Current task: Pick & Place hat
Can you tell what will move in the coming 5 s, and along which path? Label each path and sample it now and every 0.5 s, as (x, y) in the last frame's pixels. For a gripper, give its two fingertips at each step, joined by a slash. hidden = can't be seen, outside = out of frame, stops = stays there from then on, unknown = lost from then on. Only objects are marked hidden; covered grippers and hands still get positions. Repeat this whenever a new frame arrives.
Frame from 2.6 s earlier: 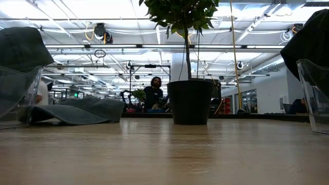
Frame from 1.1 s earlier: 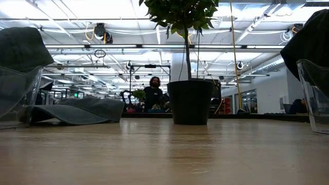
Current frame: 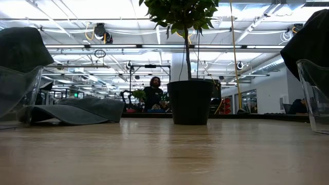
gray baseball cap: hidden (9, 7) (14, 30) (12, 37) (10, 39) (10, 39) (11, 43) (11, 46) stops
robot's left gripper: outside outside outside outside outside outside outside outside outside outside (100, 9)/(103, 2)

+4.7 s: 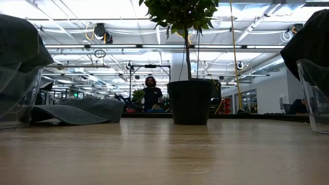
gray baseball cap: (75, 110) (75, 110) (75, 110) (75, 110) (73, 111) (72, 110) (76, 101) (87, 68) (107, 28) hidden hidden
robot's left gripper: outside (96, 28)/(99, 26) (88, 54)/(91, 54) (80, 82)/(83, 84) (75, 104)/(77, 108) (71, 110)/(72, 111) (77, 92)/(77, 92) (97, 48)/(97, 48) (104, 10)/(104, 9) outside outside

